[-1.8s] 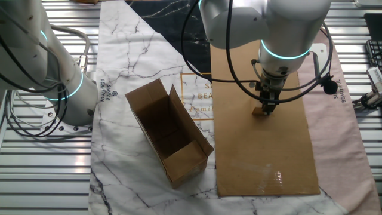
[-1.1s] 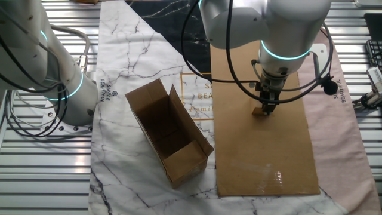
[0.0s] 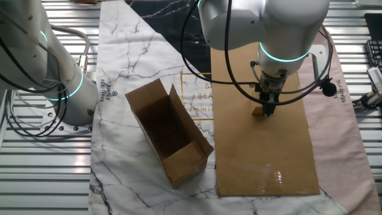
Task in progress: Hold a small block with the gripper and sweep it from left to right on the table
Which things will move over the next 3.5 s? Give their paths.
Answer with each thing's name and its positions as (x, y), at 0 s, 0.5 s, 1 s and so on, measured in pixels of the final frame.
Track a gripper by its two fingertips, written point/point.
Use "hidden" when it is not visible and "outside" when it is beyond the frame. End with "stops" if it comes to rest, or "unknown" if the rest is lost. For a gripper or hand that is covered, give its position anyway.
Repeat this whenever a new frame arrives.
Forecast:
gripper: (265, 92)/(266, 109) (265, 89)/(266, 111) (265, 89)/(267, 111) (266, 83)/(268, 112) (268, 83)/(270, 111) (273, 91)/(275, 115) (277, 99)/(279, 120) (280, 101)/(282, 115)

